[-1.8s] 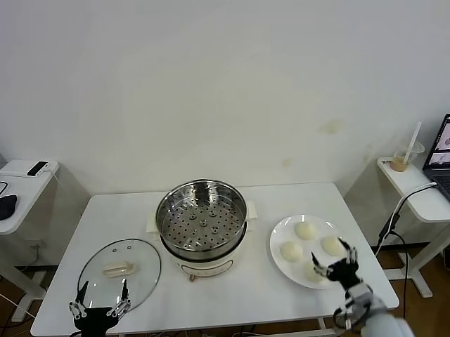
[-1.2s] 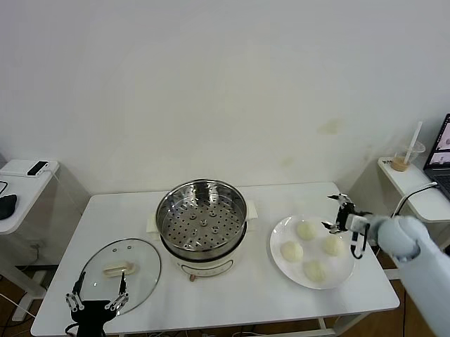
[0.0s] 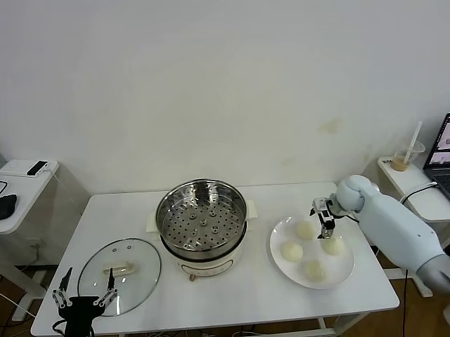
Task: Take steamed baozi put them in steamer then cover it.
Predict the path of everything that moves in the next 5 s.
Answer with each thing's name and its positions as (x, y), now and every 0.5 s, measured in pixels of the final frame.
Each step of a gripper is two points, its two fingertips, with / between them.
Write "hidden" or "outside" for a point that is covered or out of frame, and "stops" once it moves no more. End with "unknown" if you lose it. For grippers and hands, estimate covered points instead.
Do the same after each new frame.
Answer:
white baozi: (306, 230) (306, 230) (305, 229) (307, 225) (301, 196) (252, 192) (203, 188) (199, 199) (200, 200) stops
robot's left gripper: (71, 269)/(111, 269) (68, 269)/(108, 269) (67, 269)/(107, 269) (68, 268)/(107, 268) (67, 267)/(106, 268) (69, 267)/(108, 267) (61, 269)/(101, 268) (55, 268)/(96, 267) (54, 266)/(95, 265) (54, 265)/(96, 264) (49, 257)/(90, 256)
robot's right gripper: (310, 216)/(315, 238) (303, 220)/(308, 240) (305, 221)/(309, 237) (307, 214)/(311, 229) (289, 177)/(293, 194) (228, 166)/(235, 183) (194, 188)/(207, 201) (191, 196)/(206, 206) (193, 195)/(211, 203) (192, 184)/(213, 199) (222, 163)/(236, 186)

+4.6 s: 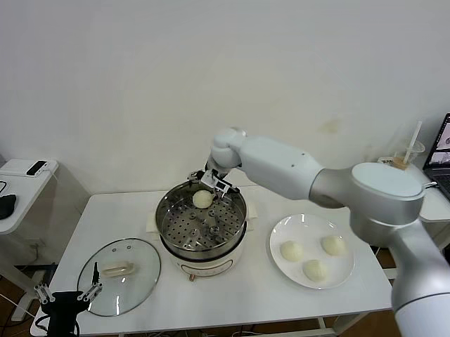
white baozi: (292, 251) (292, 251) (292, 251) (292, 251) (292, 251) (292, 251) (293, 250) (292, 237) (276, 202) (227, 187) (187, 207)
robot's left gripper: (54, 264)/(95, 263) (48, 255)/(89, 254) (44, 253)/(85, 250) (43, 256)/(84, 254) (38, 258)/(79, 255) (35, 258)/(76, 256) (35, 257)/(76, 255) (34, 254)/(76, 252) (34, 249)/(76, 247) (30, 245)/(73, 243) (26, 243)/(69, 241)
robot's right gripper: (194, 179)/(214, 195) (235, 163)/(248, 187) (287, 195)/(296, 220) (297, 229)/(305, 254) (292, 240)/(299, 264) (289, 240)/(295, 263) (290, 243)/(295, 261) (292, 227)/(296, 244) (271, 182)/(274, 200) (213, 182)/(216, 201) (181, 203)/(183, 222)

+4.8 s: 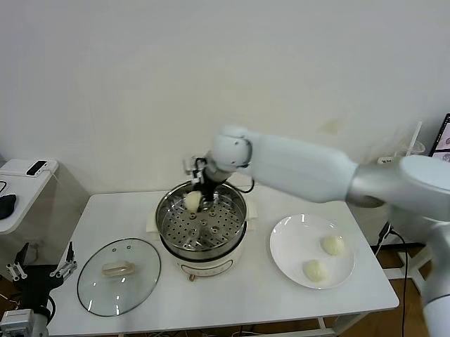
white baozi: (195, 201) (176, 215) stops
white baozi: (315, 270) (315, 270) (315, 270) (315, 270) (315, 270) (315, 270) (315, 270) (315, 270) (315, 270) (316, 267) (319, 253)
robot's left gripper: (27, 244)/(70, 242) (26, 243)/(69, 241) (25, 241)/(68, 239) (26, 239)/(69, 238) (27, 240)/(71, 238) (30, 245)/(72, 242) (33, 253)/(75, 249) stops
robot's right gripper: (190, 198)/(192, 217) (176, 205)/(178, 224) (177, 205)/(178, 226) (186, 193)/(189, 218) (234, 181)/(242, 207) (295, 208)/(304, 235) (321, 239)/(331, 266) (319, 253)/(326, 279) (313, 258)/(320, 284) (312, 258)/(316, 278) (317, 246)/(321, 264)

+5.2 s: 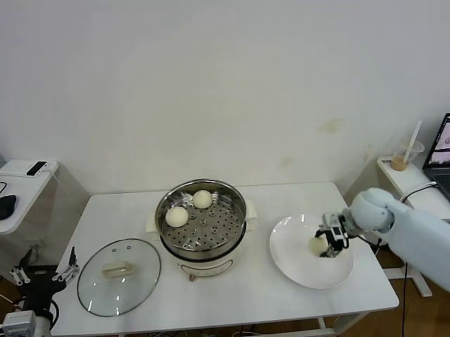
white baozi: (320, 245) (300, 204) (241, 187) (217, 208) (193, 229) (193, 237) stops
robot's left gripper: (31, 251)/(73, 247) (30, 250)/(72, 247) (26, 250)/(68, 247) (21, 251)/(65, 247) (17, 252)/(61, 247) (17, 252)/(61, 247) (17, 250)/(61, 246) (23, 246)/(66, 243) (33, 243)/(74, 241) (37, 243)/(78, 242) (38, 242)/(79, 242)
robot's right gripper: (316, 233)/(320, 252) (288, 191)/(293, 210) (230, 182)/(237, 201) (197, 212)/(210, 228) (184, 227)/(201, 239) (184, 235)/(203, 245) (184, 218)/(208, 234) (225, 181)/(241, 204) (297, 197)/(306, 223) (333, 222)/(339, 247) (341, 235)/(346, 260)

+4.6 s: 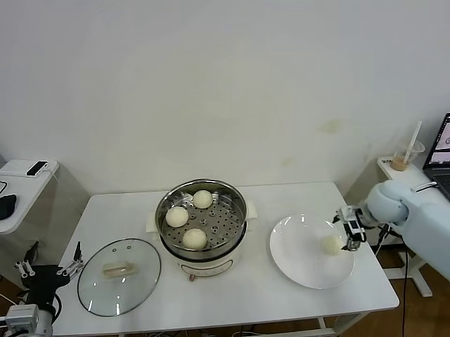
white baozi: (333, 245) (334, 245) (333, 240) (330, 230) (326, 220) (302, 206) (247, 185) (231, 202) (218, 216) stops
robot's left gripper: (38, 243)/(79, 242) (38, 242)/(79, 242) (37, 243)/(78, 242) (38, 244)/(79, 243) (37, 244)/(78, 243) (41, 241)/(81, 241) (44, 241)/(84, 241) stops
robot's right gripper: (336, 226)/(343, 251) (340, 235)/(345, 259) (332, 232)/(336, 255) (333, 236)/(335, 252) (333, 227)/(335, 243) (299, 188)/(301, 205) (245, 180)/(246, 198) (219, 201)/(220, 218) (221, 209)/(221, 226) (223, 204)/(223, 229) (220, 188)/(218, 214)

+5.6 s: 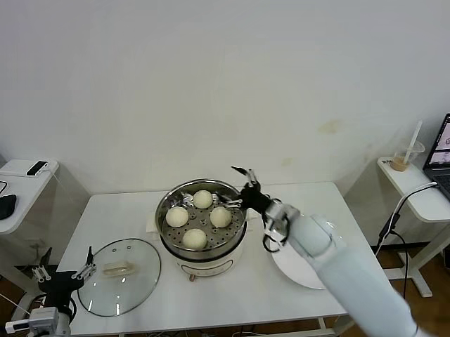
glass lid with cream handle: (120, 277) (120, 277) (120, 277) (120, 277) (120, 277) (119, 276) (118, 276) (117, 275) (109, 271) (90, 258) (72, 244)
robot's left gripper: (51, 248)/(90, 247) (44, 252)/(80, 259) (72, 257)/(88, 274) (100, 261)/(108, 279) (108, 257)/(114, 275) (108, 251)/(114, 269) (109, 242)/(115, 259) (110, 245)/(114, 255) (107, 247)/(108, 249) (83, 234)/(85, 236) (64, 206)/(66, 208)
robot's right gripper: (235, 167)/(216, 191) (317, 186)/(288, 196) (359, 216)/(327, 220) (367, 231)/(334, 234) (371, 239)/(338, 242) (368, 247)/(335, 250) (365, 251)/(332, 255) (364, 251)/(332, 255) (360, 250)/(328, 254) stops

